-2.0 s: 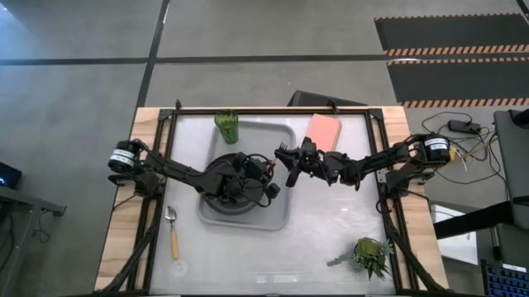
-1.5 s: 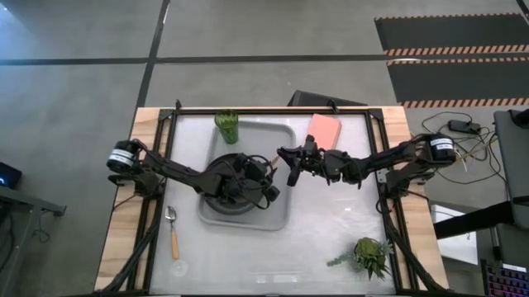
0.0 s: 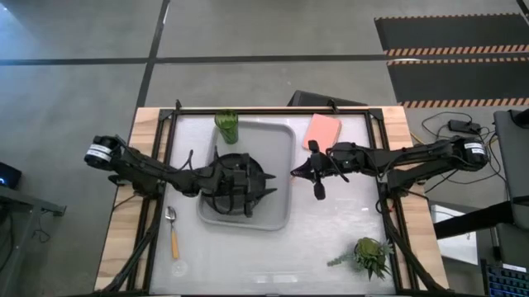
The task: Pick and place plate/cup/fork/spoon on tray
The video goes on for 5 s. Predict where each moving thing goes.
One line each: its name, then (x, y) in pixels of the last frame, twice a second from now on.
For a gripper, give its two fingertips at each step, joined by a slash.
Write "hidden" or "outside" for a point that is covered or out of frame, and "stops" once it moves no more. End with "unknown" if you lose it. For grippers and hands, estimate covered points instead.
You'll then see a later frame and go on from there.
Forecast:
fork with wooden handle: (293, 175) (287, 178) (284, 178) (283, 178) (284, 180) (284, 182) (280, 177) (276, 171) (273, 167) (275, 167) (279, 162)
robot's left gripper: (275, 176)/(276, 186) (276, 172)/(278, 186) (281, 170)/(284, 186) (287, 170)/(290, 182) (288, 172)/(288, 173) (285, 168)/(285, 168) (272, 155)/(272, 155) (269, 152)/(269, 152) (268, 149)/(268, 149) (268, 150)/(268, 150) (261, 147)/(265, 151)
robot's right gripper: (291, 173)/(291, 172) (281, 177)/(281, 177) (279, 177)/(279, 177) (279, 177)/(279, 177) (279, 175)/(279, 175) (279, 175)/(278, 166) (280, 167)/(282, 158) (273, 172)/(276, 163) (268, 168)/(271, 160) (270, 165)/(270, 164) (276, 161)/(276, 160)

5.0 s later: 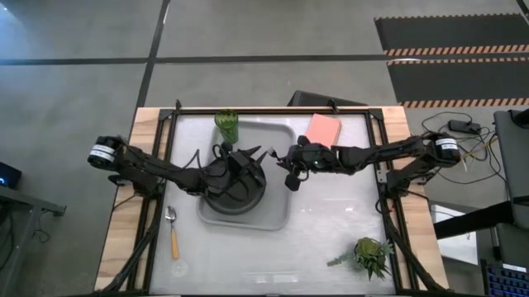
fork with wooden handle: (279, 162) (279, 148) (275, 144) (272, 141) (269, 141) stops
robot's left gripper: (261, 147)/(265, 151) (243, 137)/(250, 145) (220, 130)/(227, 137) (216, 129)/(223, 137) stops
robot's right gripper: (276, 161)/(276, 160) (274, 145)/(275, 144) (267, 137)/(267, 136) (267, 139)/(267, 138) (266, 140)/(266, 137) (264, 140)/(264, 137) (262, 142)/(262, 142) stops

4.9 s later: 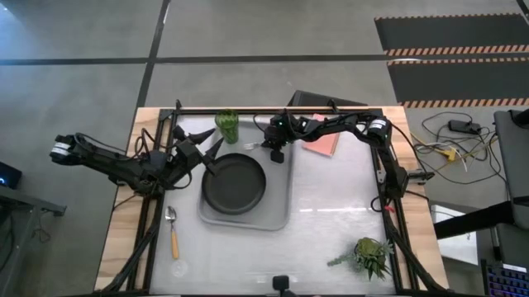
spoon with wooden handle: (173, 232) (173, 232) (173, 232) (173, 232) (173, 232) (173, 232) (173, 232) (174, 234) (197, 236) (239, 224) (250, 223)
robot's left gripper: (216, 129)/(223, 137) (216, 129)/(223, 137) (217, 131)/(223, 138) (226, 177)/(229, 183) (198, 240)/(205, 244) (176, 243)/(184, 246) (170, 235)/(178, 237) (173, 237)/(175, 237) (195, 241)/(196, 242) (242, 226)/(241, 228) (258, 219)/(257, 221)
robot's right gripper: (261, 145)/(261, 144) (260, 133)/(260, 133) (263, 132)/(263, 131) (275, 148)/(275, 147) (281, 156)/(281, 156) (281, 157)/(281, 157) (282, 158)/(282, 158) (282, 159)/(282, 159) (282, 159)/(282, 159) (280, 183)/(280, 182) (272, 205)/(265, 196)

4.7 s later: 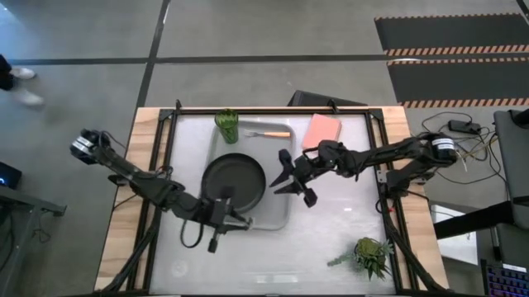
spoon with wooden handle: (247, 225) (253, 220) (256, 216) (257, 214) (259, 210) (260, 204) hidden hidden (271, 144) (267, 141) (266, 140)
robot's left gripper: (251, 225)/(250, 227) (258, 219)/(258, 220) (259, 215)/(259, 217) (259, 213)/(258, 214) (259, 206)/(258, 212) (245, 192)/(244, 202) (218, 147)/(224, 154) (213, 144)/(219, 151) stops
robot's right gripper: (275, 190)/(272, 185) (271, 215)/(260, 205) (266, 222)/(255, 215) (260, 218)/(259, 218) (263, 221)/(263, 221) (258, 199)/(258, 199) (267, 144)/(267, 144) (264, 135)/(264, 135) (260, 142)/(260, 140) (264, 144)/(265, 140) (270, 142)/(271, 138)

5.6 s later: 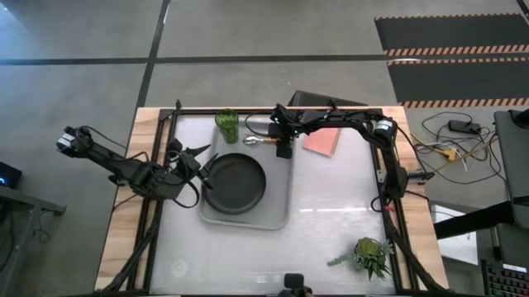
spoon with wooden handle: (266, 141) (267, 141) (274, 142) (279, 145) (279, 146) (278, 146) stops
robot's right gripper: (275, 143)/(275, 137) (274, 141)/(274, 140) (275, 133)/(275, 133) (282, 135)/(282, 134) (279, 142)/(279, 141) (265, 136)/(265, 136) (261, 142)/(261, 142) (257, 142)/(257, 142) (262, 142)/(262, 141) (298, 141)/(298, 141) (299, 145)/(299, 145)

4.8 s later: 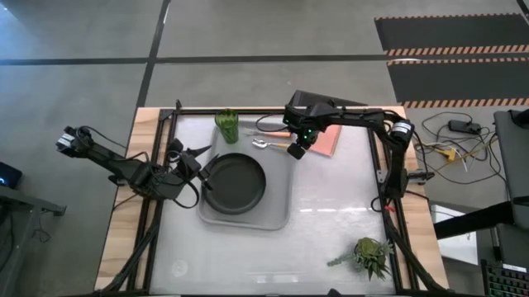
robot's right gripper: (302, 145)/(302, 145) (295, 143)/(295, 143) (295, 146)/(295, 146) (294, 145)/(294, 145) (292, 146)/(292, 146) (290, 144)/(290, 144) (277, 151)/(277, 151) (277, 153)/(277, 153) (278, 149)/(279, 149) (275, 140)/(275, 139) (262, 139)/(262, 139)

